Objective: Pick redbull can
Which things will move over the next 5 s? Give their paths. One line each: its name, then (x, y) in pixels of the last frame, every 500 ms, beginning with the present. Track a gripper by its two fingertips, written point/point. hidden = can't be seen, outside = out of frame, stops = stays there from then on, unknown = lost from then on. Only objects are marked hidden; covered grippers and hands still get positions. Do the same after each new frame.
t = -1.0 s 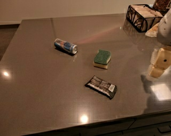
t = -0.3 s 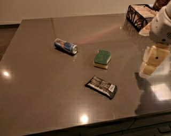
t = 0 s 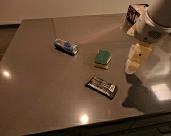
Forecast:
Red Bull can: (66, 46) (66, 46) (66, 46) (66, 46) (66, 46) (66, 46) (66, 46) (66, 46) (66, 46) (64, 40) (63, 34)
robot gripper: (129, 73)/(128, 33) (108, 68)/(112, 33) (88, 63)/(96, 33) (80, 61)/(88, 34) (72, 59)/(80, 35) (69, 58)/(76, 36) (65, 58)/(72, 37) (65, 57)/(70, 38) (66, 54)/(70, 44) (65, 47)/(69, 37) (65, 39)/(68, 31)

